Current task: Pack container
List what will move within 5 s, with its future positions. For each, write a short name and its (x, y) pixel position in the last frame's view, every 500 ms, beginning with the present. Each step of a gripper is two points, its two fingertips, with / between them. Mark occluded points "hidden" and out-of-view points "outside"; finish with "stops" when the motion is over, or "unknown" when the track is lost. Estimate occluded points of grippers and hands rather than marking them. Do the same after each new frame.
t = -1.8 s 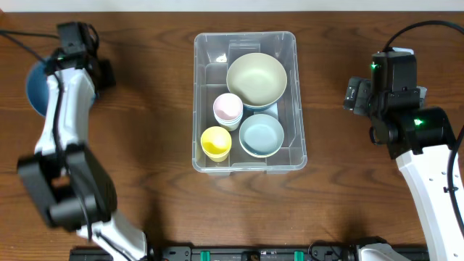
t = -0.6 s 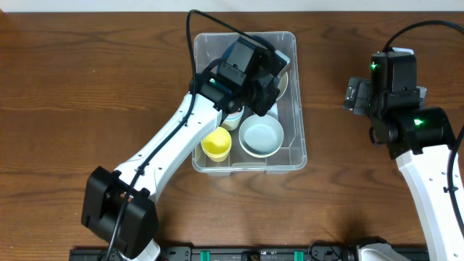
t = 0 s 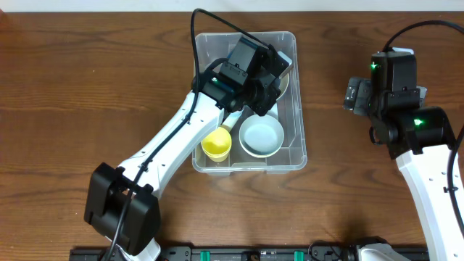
dark blue bowl: (250, 69) (247, 64) (245, 59) (245, 58) (250, 64) (256, 70) (259, 74) stops
stack of pastel cups: (229, 115) (225, 111) (222, 108) (219, 105) (218, 104) stops
robot's left gripper: (274, 92)/(274, 92) (269, 86)/(270, 86) (269, 81)/(269, 82) (273, 71)/(274, 72) (282, 70)/(283, 71) (273, 62)/(294, 84) (254, 52)/(272, 66) (269, 58)/(270, 58) (276, 81)/(277, 81) (276, 89)/(276, 90) (273, 80)/(273, 80)

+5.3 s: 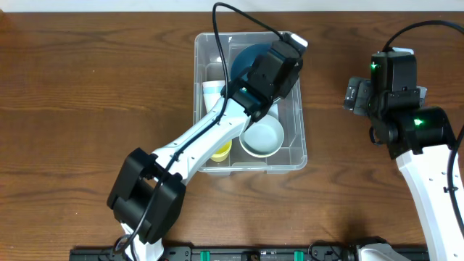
robot's left gripper: (282, 60)/(283, 60) (281, 46)/(282, 46) (281, 52)/(282, 53) (281, 55)/(281, 56) (285, 54)/(285, 54) (285, 55)/(286, 55) (278, 53)/(278, 53) (206, 48)/(207, 48) (199, 56)/(199, 56) (213, 70)/(213, 70) (213, 78)/(214, 78)

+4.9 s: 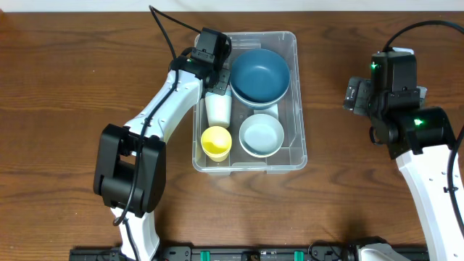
stack of pastel cups: (218, 107) (218, 108) (217, 108) (217, 108) (218, 108) (218, 109) (218, 112) (218, 112) (218, 113) (218, 116) (217, 121)
robot's left gripper: (213, 78)/(214, 78) (216, 69)/(216, 69) (216, 70)/(217, 70) (216, 72)/(217, 72) (222, 78)/(223, 78) (220, 78)/(221, 79) (218, 83)/(219, 83) (217, 73)/(218, 73) (217, 76)/(218, 76) (217, 86)/(218, 86) (218, 91)/(219, 92)

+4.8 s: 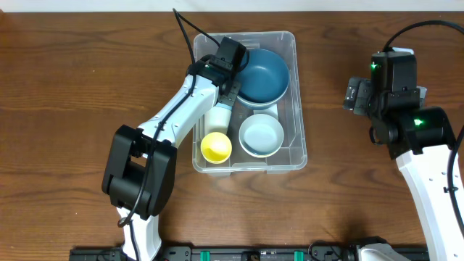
stack of pastel cups: (218, 120) (217, 123) (217, 124) (217, 123) (217, 123) (217, 125) (216, 128) stops
yellow cup: (216, 148) (216, 151) (216, 153) (216, 153) (216, 153) (216, 153) (216, 156) stops
robot's left gripper: (219, 89)/(220, 90) (218, 92)/(218, 92) (216, 91)/(217, 91) (218, 88)/(219, 88) (221, 92)/(222, 92) (221, 94)/(221, 94) (218, 99)/(219, 100) (217, 102)/(217, 102) (217, 101)/(217, 101) stops
robot's right gripper: (359, 87)/(404, 95) (359, 87)/(404, 95) (359, 87)/(404, 95) (359, 87)/(404, 95) (359, 87)/(404, 95) (359, 87)/(404, 95) (359, 87)/(404, 95) (359, 87)/(404, 95) (359, 87)/(404, 95) (348, 86)/(388, 92) (309, 144)/(309, 144)

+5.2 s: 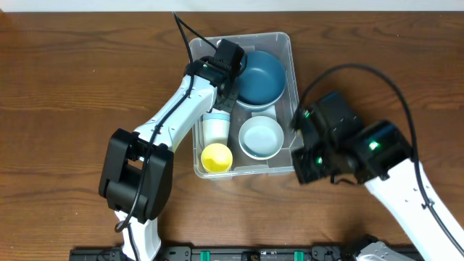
dark blue bowl: (257, 78) (257, 78) (256, 77) (255, 76) (255, 75) (253, 75) (251, 75) (247, 74) (243, 73) stops
small light blue bowl: (261, 138) (261, 138) (261, 136) (261, 135) (261, 135) (261, 134) (261, 134) (260, 132) (260, 129) stops
large beige bowl: (257, 82) (257, 82) (256, 81) (255, 79) (255, 79) (253, 78) (251, 79) (247, 78) (243, 76) stops
robot's left gripper: (218, 98)/(219, 98) (218, 97)/(219, 97) (220, 94)/(220, 94) (214, 91)/(215, 91) (216, 91)/(217, 92) (216, 100)/(217, 101) (215, 103)/(216, 104) (215, 104)/(216, 104) (215, 103)/(215, 104) (213, 105)/(214, 105) (216, 108)/(217, 108)
robot's right gripper: (298, 169)/(298, 169) (283, 188)/(283, 188) (287, 179)/(287, 179) (284, 177)/(284, 177) (284, 176)/(284, 176) (284, 174)/(284, 174) (284, 174)/(284, 174) (275, 170)/(275, 170) (267, 168)/(267, 168) stops

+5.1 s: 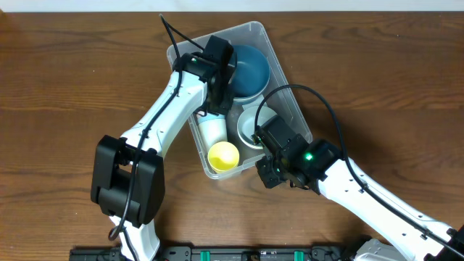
dark blue bowl: (241, 72) (241, 72) (240, 71) (235, 72) (226, 76) (212, 81) (201, 90) hidden hidden hidden hidden
clear plastic bin: (239, 101) (239, 101) (239, 101) (236, 102) (230, 105) (220, 111) (212, 118) (205, 125) (205, 125) (204, 116) (203, 108)
stack of pastel cups: (212, 130) (212, 130) (212, 130) (213, 133) (213, 138) (211, 144) (210, 152) (209, 157) (209, 157) (205, 148) (202, 140)
yellow cup: (223, 157) (223, 157) (224, 157) (226, 160) (228, 164) (228, 170) (231, 177) (233, 181) (233, 181) (226, 173) (219, 165)
small light blue bowl: (259, 128) (259, 128) (259, 127) (258, 127) (255, 127) (249, 128) (244, 131) (241, 133) (241, 133) (239, 127) (236, 122)
large beige bowl: (241, 75) (241, 75) (240, 75) (235, 76) (226, 79) (213, 84) (202, 92) hidden hidden hidden hidden
robot's left gripper: (218, 106)/(219, 106) (207, 99)/(208, 99) (207, 102)/(207, 102) (206, 111)/(206, 111) (213, 114)/(214, 114) (211, 120)/(212, 120) (210, 129)/(210, 129) (211, 131)/(212, 130) (200, 130)/(200, 130) (185, 130)/(186, 130) (180, 116)/(181, 116)
robot's right gripper: (267, 167)/(267, 167) (268, 167)/(268, 167) (268, 166)/(268, 166) (270, 166)/(270, 166) (270, 166)/(270, 166) (271, 165)/(271, 165) (273, 164)/(273, 164) (274, 162)/(274, 162) (275, 161)/(275, 161) (271, 152)/(287, 146) (280, 137)/(307, 132)

